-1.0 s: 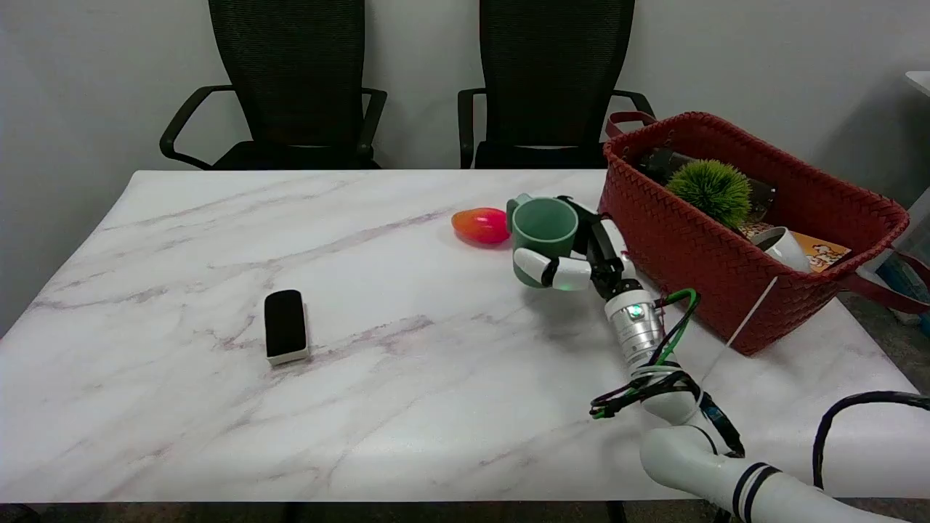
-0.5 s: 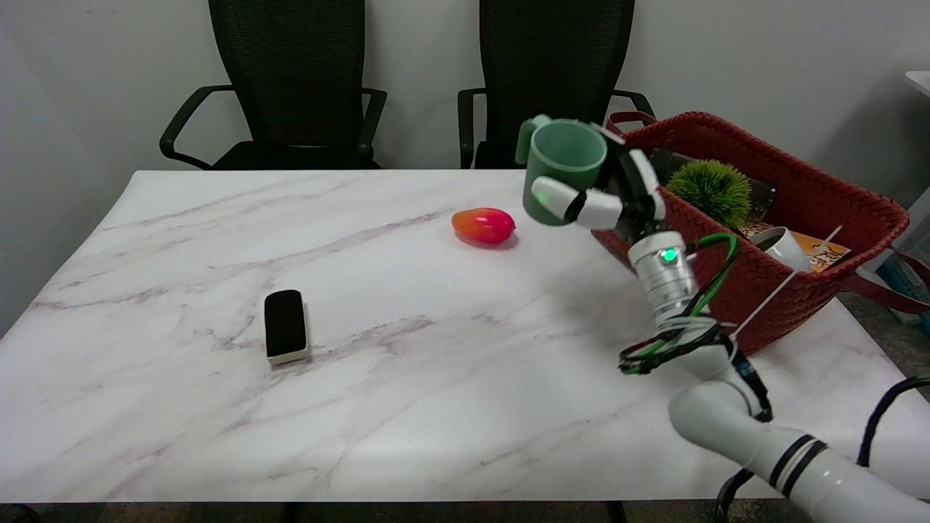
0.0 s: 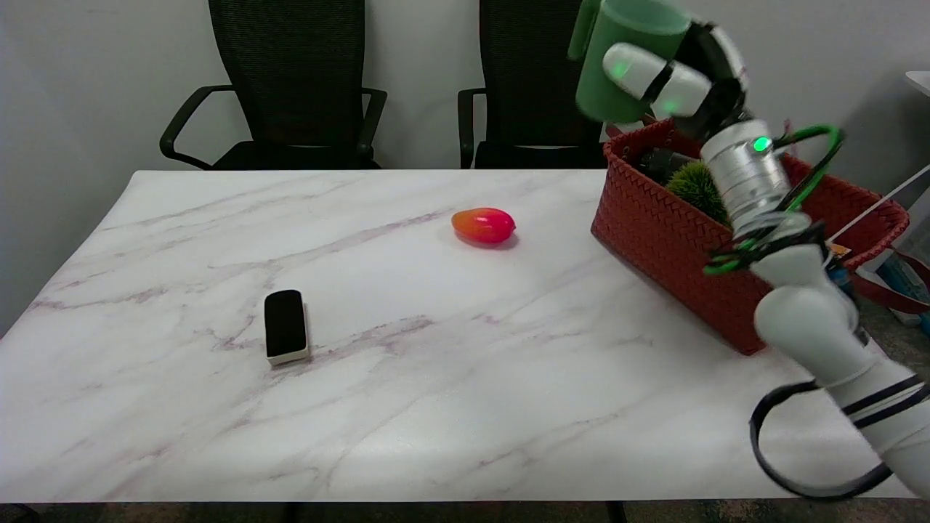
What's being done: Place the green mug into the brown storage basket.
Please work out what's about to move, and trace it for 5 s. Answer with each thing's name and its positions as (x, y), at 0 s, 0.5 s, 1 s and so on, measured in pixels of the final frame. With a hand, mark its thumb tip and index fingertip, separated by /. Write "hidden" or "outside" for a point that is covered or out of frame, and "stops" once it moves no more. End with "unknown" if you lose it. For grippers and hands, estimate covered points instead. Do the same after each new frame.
green mug: (628, 54) (741, 3) (819, 27) (844, 103) (853, 144) (841, 160) (820, 174) (814, 180) (809, 186) (802, 196) (797, 206)
five-fingered robot hand: (609, 60)/(666, 17) (723, 4)/(778, 0) (779, 33)/(837, 0) (794, 119)/(853, 56) (799, 166)/(849, 102) (790, 185)/(835, 116) (770, 200)/(808, 132) (771, 205)/(801, 138) (771, 210)/(795, 143) (773, 214)/(792, 140) (773, 207)/(793, 122)

